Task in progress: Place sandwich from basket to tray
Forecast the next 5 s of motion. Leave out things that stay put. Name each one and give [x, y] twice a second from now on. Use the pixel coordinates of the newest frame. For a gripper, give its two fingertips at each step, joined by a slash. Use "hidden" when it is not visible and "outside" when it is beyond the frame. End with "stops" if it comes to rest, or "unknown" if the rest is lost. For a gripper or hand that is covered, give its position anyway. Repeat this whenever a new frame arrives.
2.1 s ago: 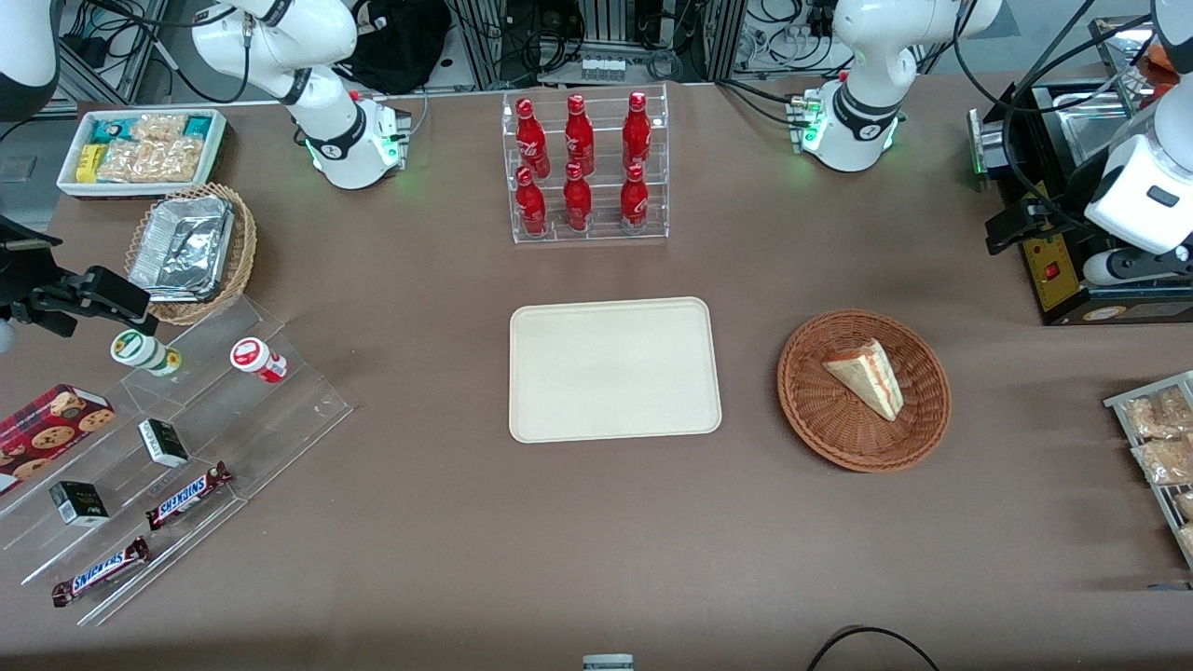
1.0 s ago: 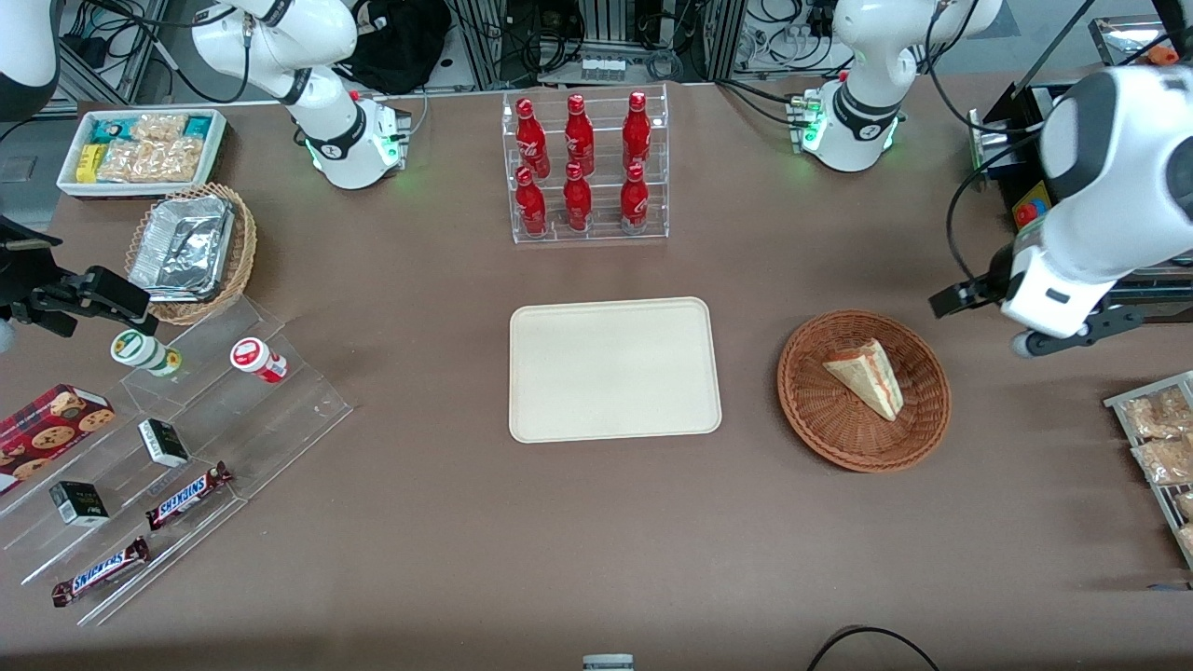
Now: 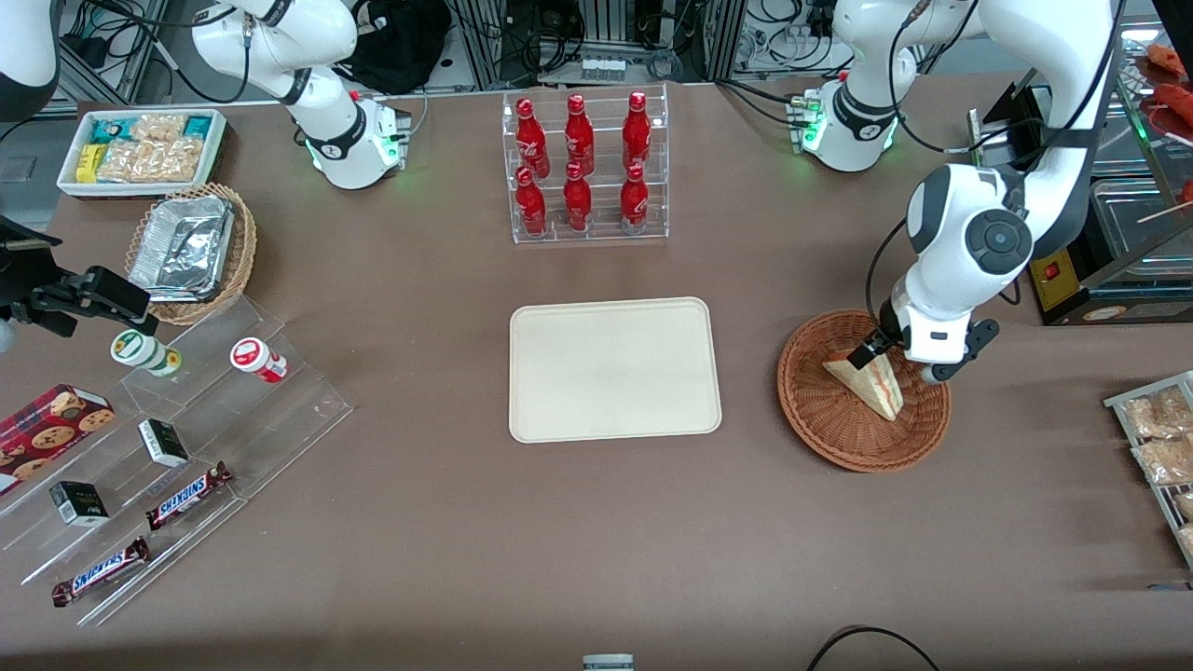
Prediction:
triangular sandwich: [867, 378] [867, 378] [867, 378] [831, 358] [792, 336] [690, 331] [633, 338] [623, 341] [614, 341] stops
gripper: [858, 360]/[894, 328] [852, 370]/[886, 337] [851, 372]/[875, 349] [870, 355]/[879, 346] [800, 302]/[811, 296] [673, 287]/[681, 285] [622, 310]/[629, 309] [615, 306]/[623, 305] [605, 311]/[613, 310] [608, 314]/[615, 313] [610, 325]/[618, 324]

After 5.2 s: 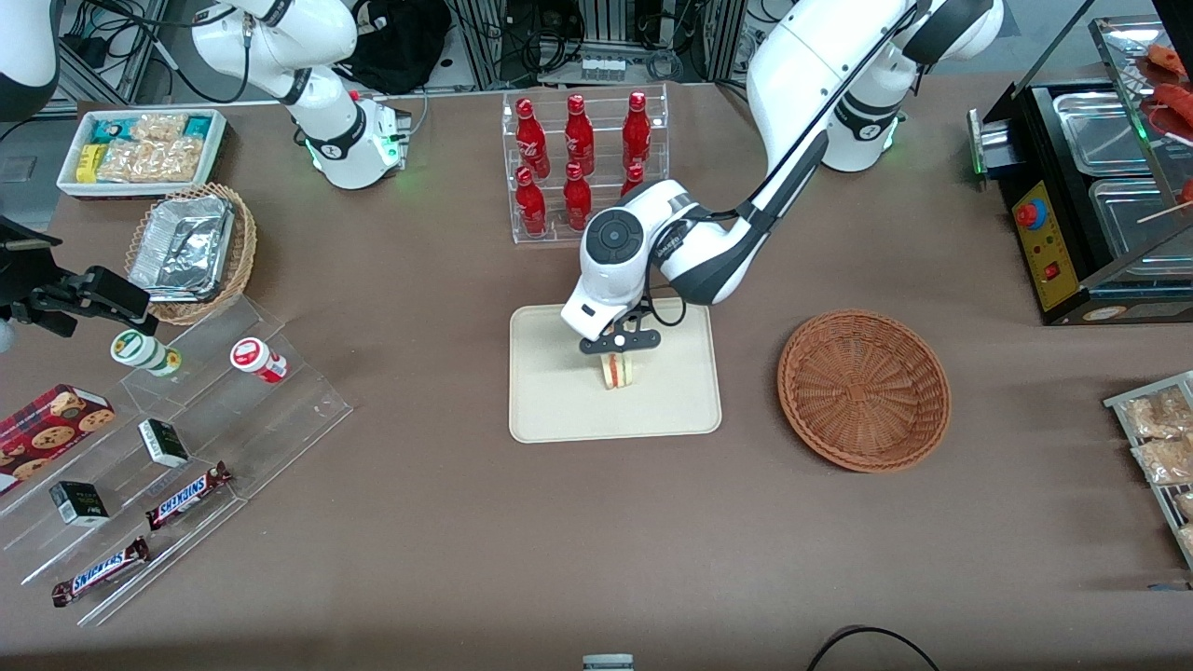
gripper: [610, 325]/[617, 325] [604, 328]/[624, 326] [593, 325]/[642, 315] [640, 310]/[693, 289] [741, 281]/[798, 251] [872, 255]/[939, 230] [961, 247]/[1031, 234] stops

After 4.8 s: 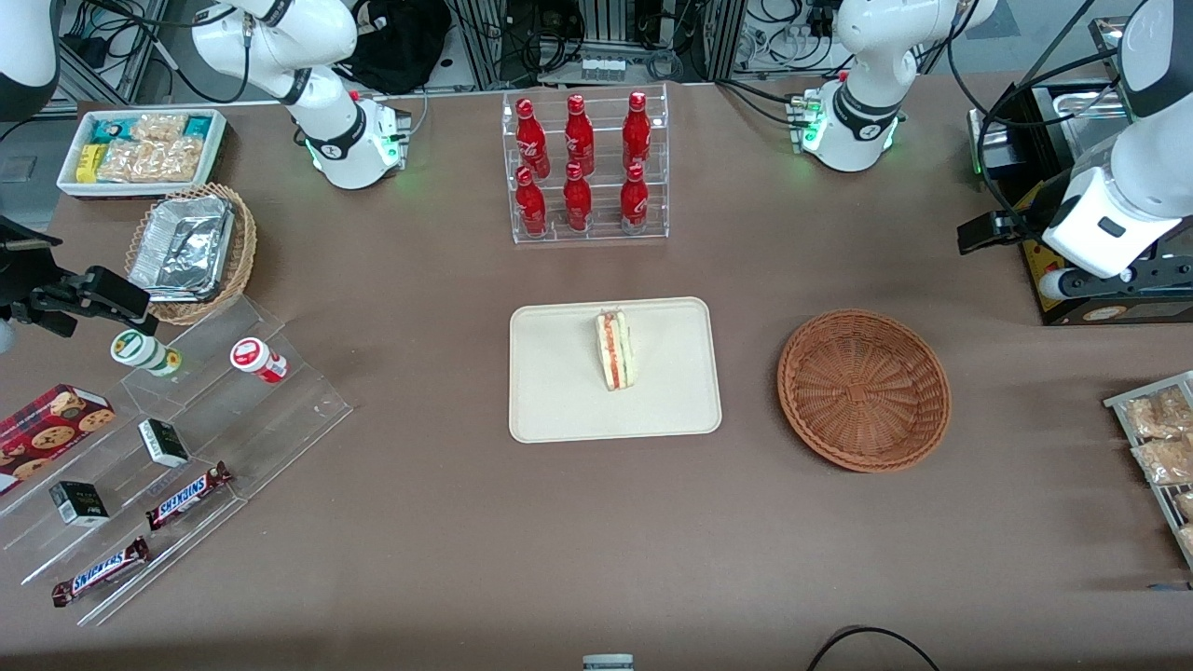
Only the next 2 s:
gripper: [964, 246]/[1035, 236] [965, 246]/[1035, 236] [964, 242]/[1035, 232] [976, 225]/[1048, 216] [982, 238]/[1056, 230]

